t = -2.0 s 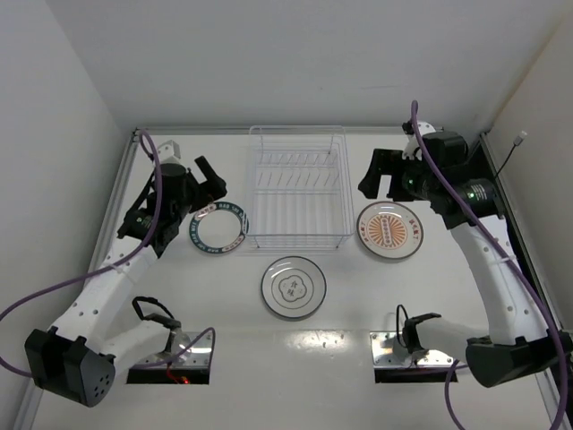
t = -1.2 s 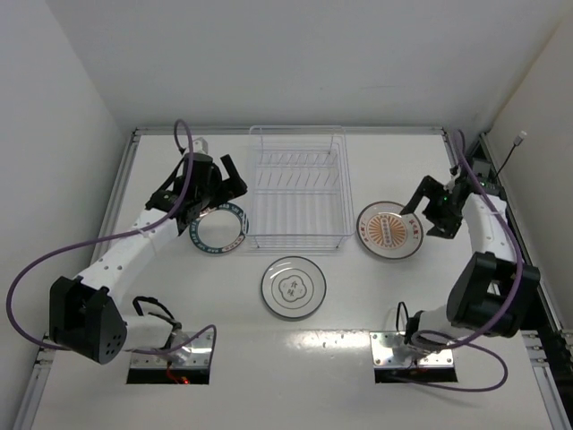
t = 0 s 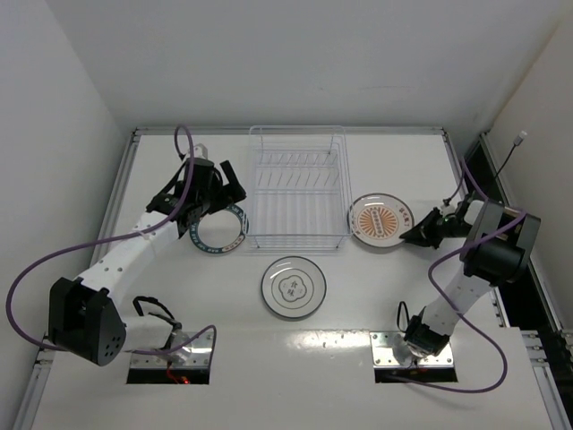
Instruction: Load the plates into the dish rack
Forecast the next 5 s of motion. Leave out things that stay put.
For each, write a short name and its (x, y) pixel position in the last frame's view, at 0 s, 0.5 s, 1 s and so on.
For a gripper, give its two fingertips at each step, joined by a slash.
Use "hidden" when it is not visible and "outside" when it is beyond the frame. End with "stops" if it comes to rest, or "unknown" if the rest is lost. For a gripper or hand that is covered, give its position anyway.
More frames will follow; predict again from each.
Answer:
orange sunburst plate: (381, 219) (401, 194) (370, 139) (354, 130) (351, 134) (348, 138) (344, 146) (334, 153) (332, 159) stops
robot's left gripper: (218, 203)/(245, 191) (213, 205)/(241, 193) (204, 200)/(234, 187) (196, 197)/(228, 184) (193, 196)/(225, 184) (190, 196)/(222, 184) (188, 196)/(221, 184) (187, 196)/(220, 184) (186, 196)/(218, 184) (186, 198)/(218, 186) (181, 205)/(214, 192)
robot's right gripper: (402, 239)/(402, 239) (422, 210)/(422, 210) (403, 144)/(403, 144) (370, 148)/(370, 148) (362, 145)/(362, 146) (364, 142)/(364, 142) (359, 148)/(359, 148) (343, 158)/(343, 158) (329, 167)/(347, 169) (330, 243)/(349, 245) (329, 285)/(337, 292)

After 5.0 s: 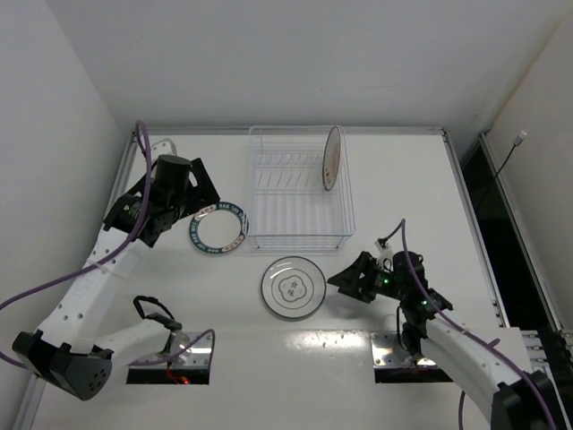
white plate with thin black rim: (294, 288) (294, 288) (281, 288) (313, 291) (301, 169) hidden (316, 147) hidden hidden (324, 159) (326, 161)
robot's left gripper: (181, 206)/(214, 192) (176, 207)/(211, 194) (167, 212)/(202, 200) (161, 221)/(196, 205) (171, 224)/(205, 209) (171, 222)/(208, 209) (171, 221)/(209, 211) (174, 221)/(211, 211) (175, 222)/(212, 212) (169, 224)/(206, 213) (169, 236)/(204, 221)
robot's right gripper: (328, 283)/(336, 290) (315, 292)/(324, 298) (305, 299)/(305, 299) (339, 301)/(339, 301) (326, 179)/(326, 179) (336, 148)/(336, 148) (330, 145)/(330, 145) (330, 140)/(330, 140) (338, 142)/(338, 142) (327, 163)/(327, 163) (303, 164)/(333, 166)

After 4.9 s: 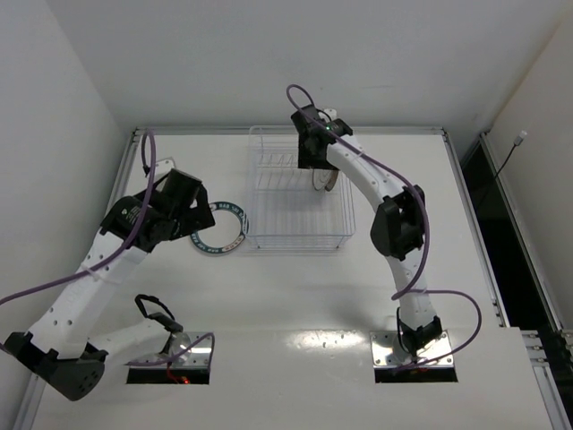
green-rimmed plate: (218, 228) (218, 228) (218, 228) (226, 219) (202, 184) (216, 171) (247, 182) (270, 193) (298, 144) (319, 146) (319, 156)
robot's left gripper: (169, 231)/(205, 219) (181, 246)/(208, 226) (201, 255)/(216, 230) (215, 242)/(217, 236) (193, 206)/(193, 206) (193, 184)/(193, 184) (220, 199)/(220, 199) (247, 212)/(247, 212) (229, 210)/(244, 194) (215, 228)/(233, 215) (210, 234)/(229, 222)
robot's right gripper: (312, 166)/(334, 168) (306, 156)/(339, 159) (304, 198)/(332, 195) (315, 197)/(343, 194) (315, 188)/(341, 186) (296, 194)/(310, 202) (283, 182)/(295, 195) (278, 183)/(278, 183) (304, 141)/(304, 142) (338, 127)/(339, 127) (326, 139)/(326, 138)

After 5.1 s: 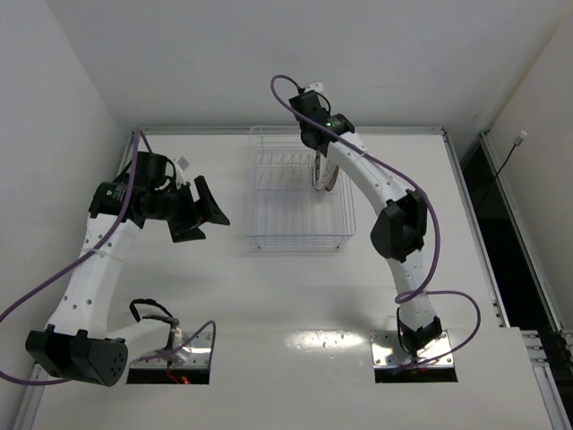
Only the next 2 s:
robot's left gripper: (209, 234)/(228, 222) (208, 238)/(228, 226) (206, 238)/(226, 227) (177, 228)/(199, 214) (168, 206)/(196, 194)
robot's right gripper: (325, 137)/(326, 137) (316, 146)/(317, 145) (309, 158)/(339, 153) (317, 179)/(349, 178) (335, 202)/(366, 202)

